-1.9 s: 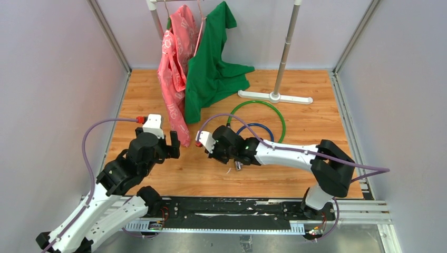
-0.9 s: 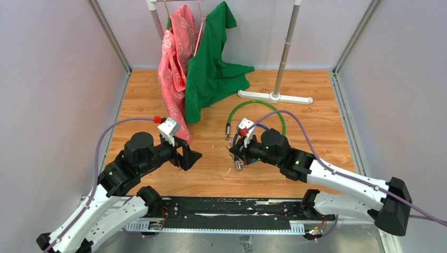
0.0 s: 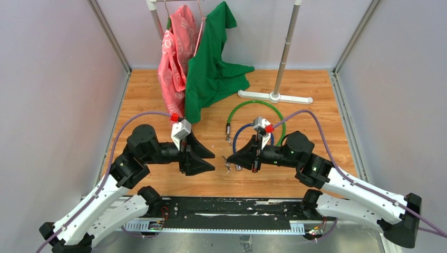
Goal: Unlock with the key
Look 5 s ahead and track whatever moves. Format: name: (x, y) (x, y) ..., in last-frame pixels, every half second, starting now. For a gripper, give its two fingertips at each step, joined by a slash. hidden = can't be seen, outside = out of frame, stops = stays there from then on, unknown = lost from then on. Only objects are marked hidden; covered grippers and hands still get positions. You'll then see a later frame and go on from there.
small silver keys on a ring: (227, 164) (225, 167) (225, 169) (225, 170) (224, 171) (223, 165) (221, 158) (221, 156) (220, 153) stops
robot's left gripper: (215, 157)/(215, 168) (221, 164)/(220, 173) (220, 161)/(220, 169) (219, 162)/(219, 167) (220, 165)/(220, 165) (219, 162)/(219, 162) (217, 154)/(217, 154) (215, 149)/(215, 149) stops
robot's right gripper: (227, 159)/(227, 159) (225, 162)/(225, 162) (224, 164)/(224, 164) (223, 164)/(223, 164) (223, 166)/(223, 166) (224, 165)/(224, 161) (230, 157)/(231, 146) (223, 153)/(223, 145) (220, 151)/(220, 144) (218, 153)/(217, 147) (217, 154)/(216, 150)

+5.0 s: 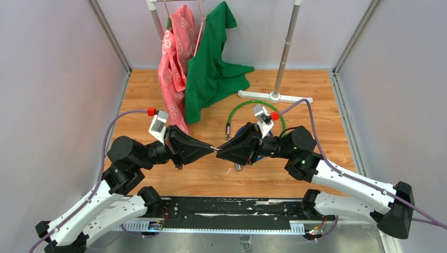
small silver keys on a ring: (219, 152) (217, 153) (217, 154) (217, 154) (216, 153) (216, 153) (216, 154) (219, 153) (229, 149) (245, 147) (261, 150)
robot's left gripper: (214, 148)/(214, 148) (212, 149)/(212, 149) (212, 149)/(212, 149) (211, 149)/(211, 149) (211, 149)/(211, 149) (210, 148)/(210, 148) (210, 148)/(210, 148) (210, 148)/(211, 149) (208, 134)/(216, 150) (212, 138)/(227, 144) (213, 159)/(231, 162)
robot's right gripper: (217, 154)/(216, 150) (220, 154)/(219, 146) (220, 150)/(220, 147) (220, 150)/(220, 147) (218, 154)/(217, 146) (215, 153)/(215, 149) (214, 153)/(214, 152) (215, 153)/(215, 153) (230, 148)/(230, 148) (247, 141)/(247, 141) (263, 148)/(263, 148)

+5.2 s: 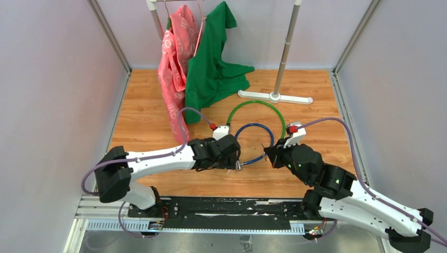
small silver keys on a ring: (265, 152) (268, 153) (272, 154) (273, 155) (274, 157) (274, 157) (274, 157) (270, 162) (261, 172) (256, 178) (255, 175)
robot's left gripper: (215, 162)/(233, 163) (226, 165)/(244, 165) (232, 165)/(248, 164) (228, 159)/(241, 157) (227, 156)/(237, 155) (232, 155)/(235, 155) (228, 158)/(231, 157) (225, 160)/(228, 159) (232, 159)/(235, 157) (238, 161)/(240, 159) (245, 164)/(247, 161)
robot's right gripper: (265, 148)/(265, 148) (269, 149)/(269, 149) (273, 150)/(273, 150) (274, 151)/(274, 151) (275, 152)/(275, 152) (275, 153)/(275, 153) (275, 153)/(275, 153) (273, 155)/(273, 155) (260, 171)/(260, 171) stops

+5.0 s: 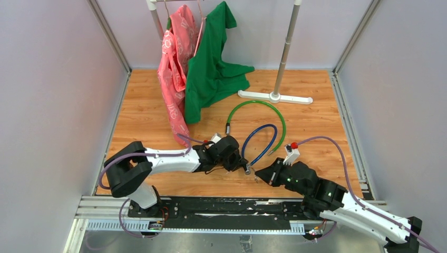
blue cable lock: (259, 147) (260, 145) (260, 144) (260, 144) (258, 143) (257, 142) (256, 141) (255, 140) stops

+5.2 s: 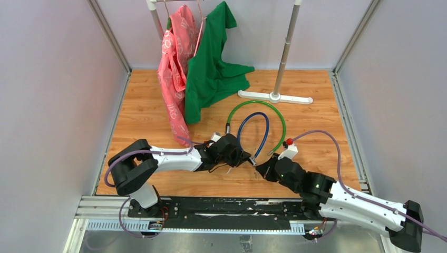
small silver keys on a ring: (256, 171) (255, 167) (253, 164) (252, 161) (251, 159) (253, 158) (254, 158) (251, 155) (248, 153) (248, 161) (249, 168)
blue cable lock: (253, 138) (252, 136) (251, 134) (249, 132) (249, 130) (251, 128) (254, 128) (252, 124) (250, 122) (249, 131) (248, 141)
robot's left gripper: (248, 158)/(250, 156) (248, 156)/(250, 154) (248, 155)/(250, 153) (246, 154)/(248, 151) (246, 151)/(247, 148) (247, 151)/(248, 148) (250, 150)/(251, 147) (247, 145)/(249, 142) (242, 136)/(243, 134) (242, 133)/(243, 130) (241, 155)/(242, 153)
robot's right gripper: (258, 166)/(258, 166) (258, 163)/(258, 163) (258, 161)/(258, 161) (255, 159)/(255, 159) (254, 154)/(254, 154) (255, 154)/(255, 154) (257, 155)/(257, 155) (255, 152)/(255, 152) (251, 143)/(251, 143) (252, 139)/(252, 139) (250, 161)/(250, 161)

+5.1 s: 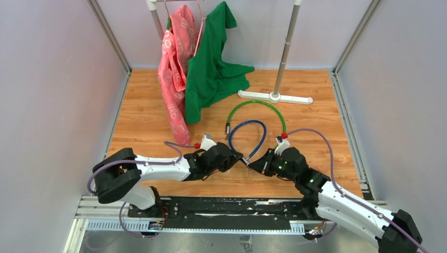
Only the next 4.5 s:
small silver keys on a ring: (249, 169) (253, 172) (256, 175) (257, 175) (257, 175) (257, 175) (257, 175) (257, 175) (254, 175) (241, 172)
robot's left gripper: (241, 158)/(242, 156) (245, 178)/(256, 167) (239, 168)/(254, 160) (228, 146)/(243, 153) (221, 144)/(235, 150) (206, 158)/(220, 163) (205, 167)/(218, 172) stops
robot's right gripper: (250, 164)/(250, 164) (255, 168)/(255, 168) (256, 166)/(264, 166) (259, 167)/(267, 165) (255, 167)/(264, 164) (245, 156)/(256, 151) (240, 158)/(249, 152) (240, 162)/(245, 158) (241, 160)/(241, 160) (232, 149)/(233, 149)

